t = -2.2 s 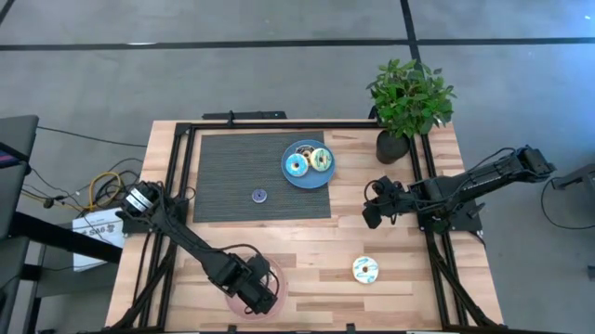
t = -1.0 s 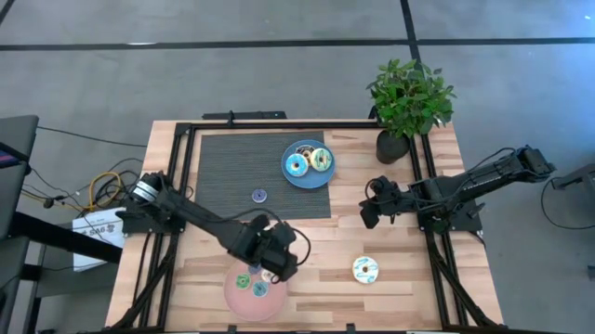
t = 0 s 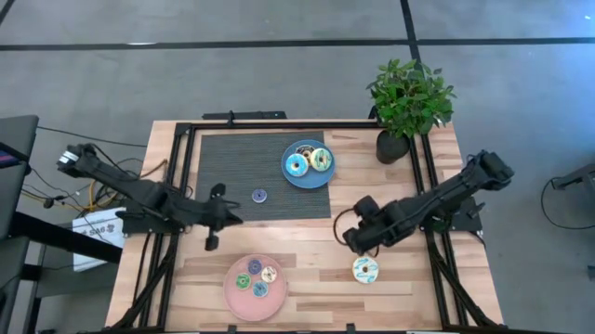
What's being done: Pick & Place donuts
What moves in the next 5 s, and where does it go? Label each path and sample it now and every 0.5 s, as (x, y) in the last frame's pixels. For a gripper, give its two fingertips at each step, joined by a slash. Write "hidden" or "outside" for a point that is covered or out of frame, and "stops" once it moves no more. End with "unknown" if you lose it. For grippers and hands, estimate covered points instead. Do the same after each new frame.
robot's right gripper: (365, 225)/(365, 225) (373, 248)/(380, 245) (370, 252)/(383, 243) (369, 249)/(380, 241) (364, 257)/(375, 248) (369, 264)/(379, 256) (368, 267)/(378, 259) (368, 266)/(377, 258) (363, 263)/(373, 255) (365, 268)/(374, 260) (365, 271)/(373, 263)

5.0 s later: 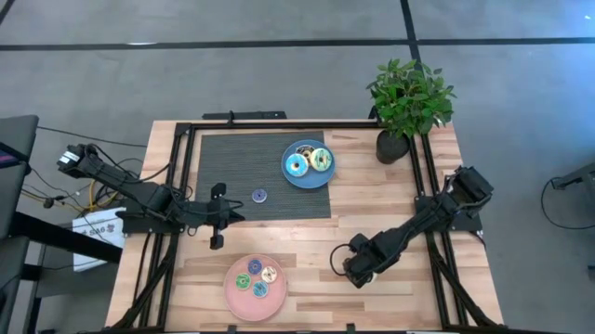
white donut with blue drizzle: (364, 270) (345, 244) (326, 217) (310, 186) (314, 173) (314, 173) (316, 173) (317, 173) hidden hidden hidden
robot's left gripper: (246, 219)/(246, 219) (246, 219)/(246, 219) (245, 217)/(245, 217) (237, 207)/(237, 207) (230, 191)/(230, 191) (228, 187)/(228, 187) (228, 185)/(228, 185) (228, 186)/(228, 186) stops
robot's right gripper: (365, 271)/(373, 263) (363, 268)/(369, 262) (337, 227)/(344, 225) (309, 184)/(314, 182) (312, 173)/(318, 171) (313, 170)/(323, 166) (313, 173)/(325, 167) (316, 174)/(328, 168) stops

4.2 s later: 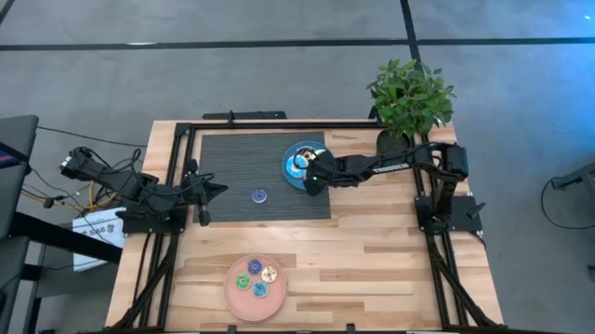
robot's left gripper: (228, 187)/(228, 187) (229, 187)/(229, 187) (231, 200)/(231, 200) (236, 202)/(236, 202) (261, 179)/(267, 191) (269, 182)/(280, 195) (260, 184)/(274, 192) (254, 184)/(268, 192) (255, 185)/(269, 193) stops
robot's right gripper: (317, 178)/(329, 172) (319, 175)/(331, 168) (325, 187)/(336, 179) (348, 226)/(352, 222) (371, 220)/(371, 219) (377, 211)/(377, 211) stops

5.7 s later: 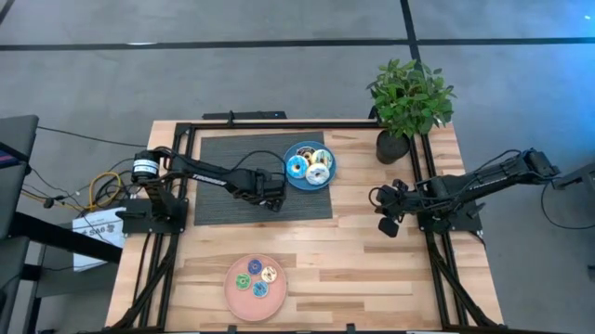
robot's left gripper: (254, 194)/(268, 200) (256, 195)/(267, 200) (257, 197)/(267, 201) (258, 194)/(268, 198) (263, 193)/(273, 198) (263, 217)/(273, 223) (252, 256)/(262, 262) (248, 293)/(258, 300) (241, 300)/(252, 307) (244, 296)/(254, 303) (242, 293)/(255, 301)
robot's right gripper: (376, 211)/(376, 211) (376, 211)/(376, 211) (376, 211)/(376, 211) (375, 211)/(375, 211) (372, 211)/(372, 211) (364, 211)/(364, 211) (362, 210)/(362, 210) (359, 211)/(359, 211) (354, 213)/(354, 213) stops

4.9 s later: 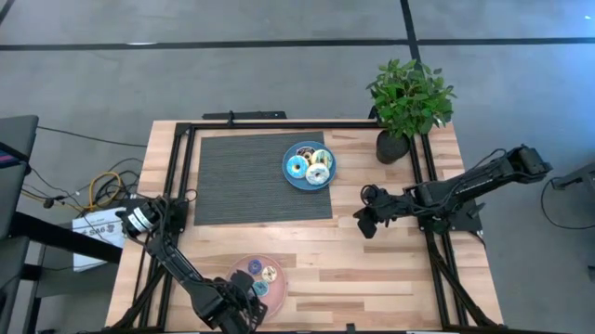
robot's left gripper: (244, 294)/(256, 302) (240, 287)/(255, 296) (253, 240)/(265, 251) (286, 214)/(286, 214) (319, 209)/(319, 209) (322, 212)/(322, 212) (283, 200)/(283, 200) (250, 194)/(250, 194) (237, 197)/(237, 197) (231, 193)/(231, 193) (233, 195)/(233, 195)

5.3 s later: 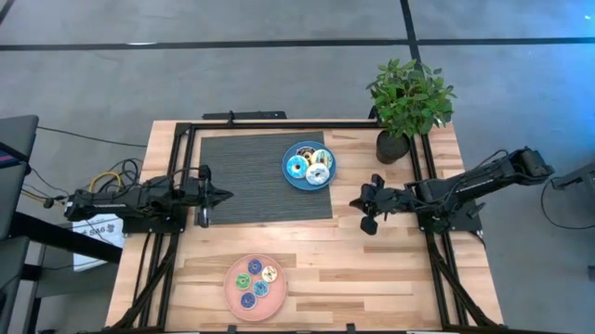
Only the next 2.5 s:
robot's right gripper: (350, 205)/(350, 205) (351, 194)/(351, 194) (373, 197)/(373, 197) (373, 201)/(373, 200) (373, 196)/(373, 196) (373, 190)/(373, 190)

